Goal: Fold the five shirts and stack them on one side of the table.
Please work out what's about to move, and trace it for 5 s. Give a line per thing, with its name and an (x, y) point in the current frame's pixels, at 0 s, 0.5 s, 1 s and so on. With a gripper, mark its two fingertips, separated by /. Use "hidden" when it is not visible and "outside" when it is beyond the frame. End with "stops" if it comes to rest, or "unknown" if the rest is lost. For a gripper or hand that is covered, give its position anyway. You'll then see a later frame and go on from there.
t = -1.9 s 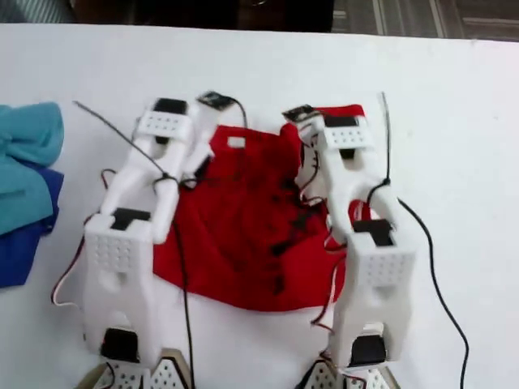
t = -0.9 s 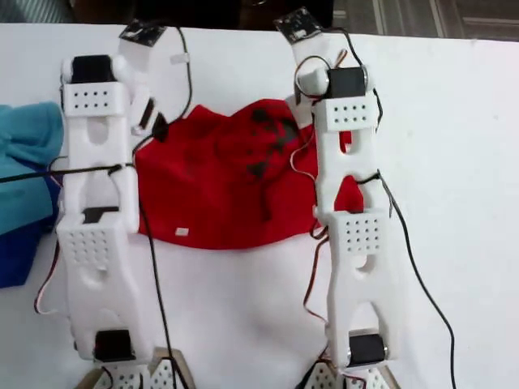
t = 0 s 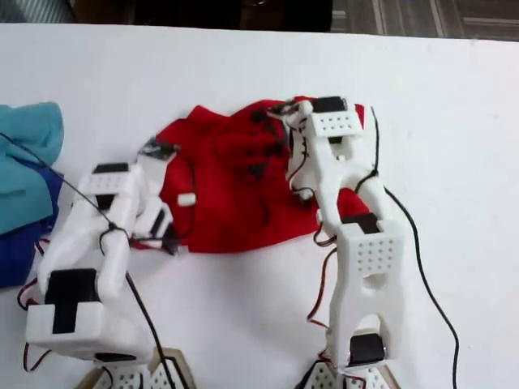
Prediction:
red T-shirt: (254, 177) (254, 177) (254, 177) (254, 177) (255, 178) (256, 178) (256, 177) (257, 177) (259, 178) (267, 182) (272, 185)
left gripper: (146, 251)/(175, 253) (147, 253)/(176, 254) (147, 253)/(176, 254) (147, 253)/(176, 254) (147, 253)/(176, 254) (147, 253)/(176, 254) (146, 252)/(175, 253) (146, 251)/(174, 252) (132, 220)/(161, 222) (162, 237)/(190, 245) (179, 259)/(203, 271)
right gripper: (305, 200)/(332, 194) (324, 179)/(347, 173) (319, 182)/(340, 177) (313, 185)/(332, 181) (322, 186)/(337, 183) (338, 187)/(348, 187) (344, 197)/(354, 197) (351, 207)/(360, 207) (365, 214)/(375, 215) (380, 225)/(389, 226) (388, 232)/(397, 233)

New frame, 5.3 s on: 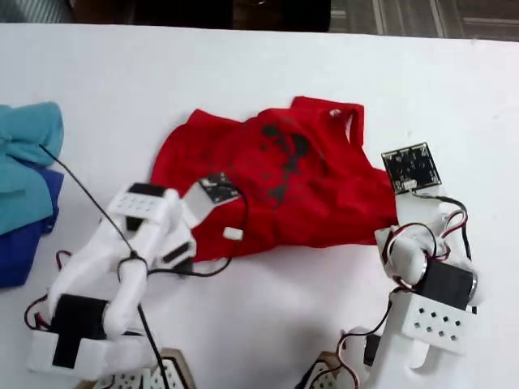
red T-shirt: (271, 186) (271, 186) (274, 180) (285, 151) (308, 157) (308, 226) (306, 227) (281, 180) (265, 153) (262, 152) (261, 166)
left gripper: (167, 264)/(185, 276) (176, 267)/(183, 270) (156, 231)/(163, 233) (148, 177)/(157, 182) (57, 132)/(71, 148) (41, 143)/(56, 161) (65, 136)/(78, 150) (108, 101)/(118, 107) (126, 67)/(134, 71) (136, 69)/(144, 72) (145, 93)/(152, 95)
right gripper: (388, 232)/(397, 233) (388, 232)/(397, 233) (391, 219)/(400, 220) (408, 141)/(419, 142) (491, 93)/(513, 105) (510, 170)/(517, 178) (502, 165)/(511, 173) (453, 43)/(468, 49) (404, 16)/(416, 18) (387, 23)/(397, 25) (365, 55)/(374, 56)

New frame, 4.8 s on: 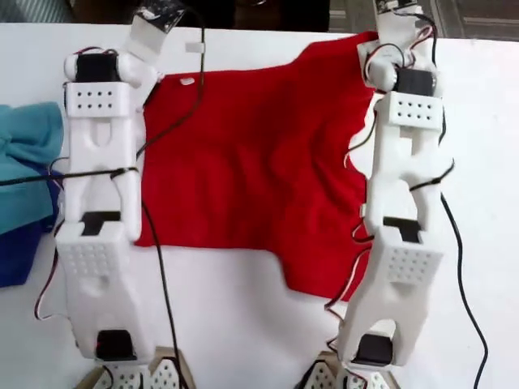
red T-shirt: (261, 164) (261, 170) (261, 177) (263, 183) (266, 190) (268, 203) (266, 206) stops
left gripper: (144, 88)/(151, 91) (147, 99)/(155, 101) (151, 110)/(158, 111) (146, 125)/(154, 127) (140, 142)/(147, 144) (136, 169)/(144, 171) (142, 211)/(150, 212) (140, 226)/(152, 226) (134, 223)/(150, 223) (127, 220)/(148, 220) (138, 203)/(157, 204)
right gripper: (371, 48)/(380, 49) (356, 65)/(365, 66) (340, 83)/(349, 83) (350, 91)/(359, 91) (366, 96)/(375, 97) (366, 137)/(375, 138) (369, 219)/(378, 220) (372, 253)/(382, 255) (374, 256)/(385, 258) (377, 258)/(389, 261) (367, 237)/(379, 239)

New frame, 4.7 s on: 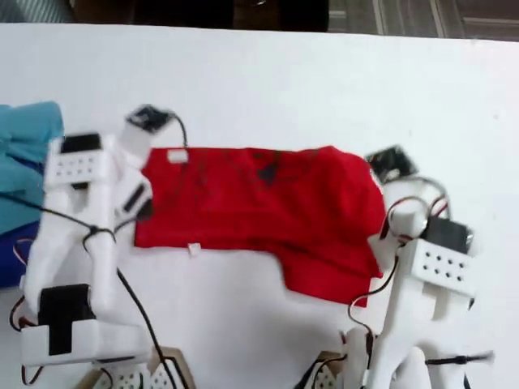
left gripper: (125, 219)/(148, 219) (146, 193)/(164, 193) (168, 167)/(180, 168) (168, 158)/(176, 157) (161, 151)/(171, 150) (149, 156)/(162, 156) (150, 201)/(164, 203) (152, 217)/(166, 219) (153, 224)/(167, 226) stops
right gripper: (378, 259)/(390, 263) (359, 222)/(372, 224) (341, 185)/(354, 185) (341, 161)/(354, 162) (350, 138)/(366, 138) (345, 142)/(363, 142) (333, 188)/(351, 186) (327, 215)/(345, 211) (323, 235)/(341, 230) (316, 258)/(332, 252) (309, 271)/(322, 265)

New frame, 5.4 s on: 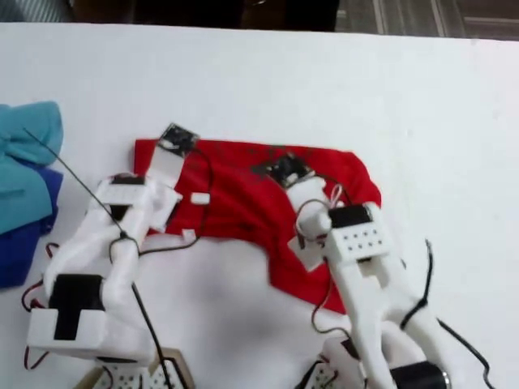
left gripper: (154, 226)/(168, 229) (143, 221)/(157, 223) (143, 211)/(158, 213) (154, 213)/(171, 215) (141, 215)/(155, 217) (137, 225)/(150, 227) (138, 230)/(151, 232) stops
right gripper: (308, 267)/(319, 261) (302, 290)/(315, 283) (329, 237)/(343, 233) (350, 209)/(362, 207) (358, 181)/(370, 183) (346, 225)/(361, 224) (325, 282)/(342, 275) (314, 297)/(332, 288) (314, 294)/(331, 285) (315, 294)/(328, 286) (317, 306)/(333, 297)

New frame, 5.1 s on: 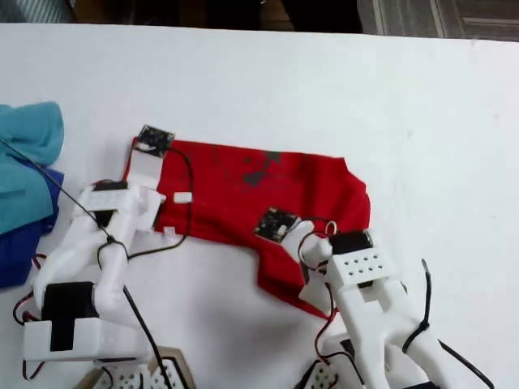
red T-shirt: (259, 213) (259, 213) (259, 213) (258, 213) (253, 201) (249, 192) (247, 191) stops
left gripper: (138, 229)/(151, 231) (138, 229)/(151, 231) (138, 229)/(151, 231) (138, 229)/(151, 231) (138, 229)/(151, 231) (138, 229)/(151, 231) (138, 229)/(151, 231) (138, 229)/(151, 231) (138, 229)/(151, 231) (113, 223)/(126, 223) (89, 214)/(102, 212)
right gripper: (318, 308)/(334, 299) (312, 313)/(327, 303) (306, 318)/(320, 308) (311, 297)/(321, 291) (323, 246)/(332, 243) (330, 200)/(339, 196) (334, 162)/(345, 159) (299, 199)/(315, 192) (292, 227)/(305, 220) (265, 210)/(278, 203) (230, 242)/(241, 233)

